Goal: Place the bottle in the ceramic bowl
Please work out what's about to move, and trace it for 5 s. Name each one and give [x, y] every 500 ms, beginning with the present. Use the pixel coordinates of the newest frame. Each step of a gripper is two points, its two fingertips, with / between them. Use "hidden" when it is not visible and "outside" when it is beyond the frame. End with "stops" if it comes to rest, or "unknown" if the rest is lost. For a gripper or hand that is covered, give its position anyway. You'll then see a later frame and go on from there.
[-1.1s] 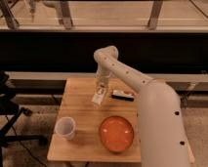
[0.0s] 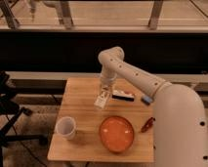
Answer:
clear bottle with white label: [103, 98] [106, 102] [109, 107] [111, 113] [112, 118] [113, 121] [114, 123] [115, 124] [116, 124] stops
robot's right gripper: [104, 92]/[103, 91] [107, 94]/[106, 94] [111, 99]/[109, 98] [113, 104]/[111, 104] [114, 108]/[112, 108] [114, 111]/[113, 111] [115, 113]/[114, 113] [116, 114]/[115, 114] [116, 114]/[115, 114] [118, 115]/[114, 114] [118, 115]/[115, 114]

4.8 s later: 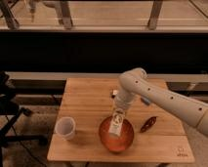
robot's right gripper: [118, 115]/[115, 114] [118, 115]/[115, 114] [119, 116]/[115, 114] [120, 116]/[114, 115] [121, 117]/[113, 114] [120, 117]/[112, 115] [123, 117]/[110, 114] [123, 117]/[110, 114] [120, 116]/[113, 115] [122, 117]/[111, 114] [127, 117]/[107, 113]

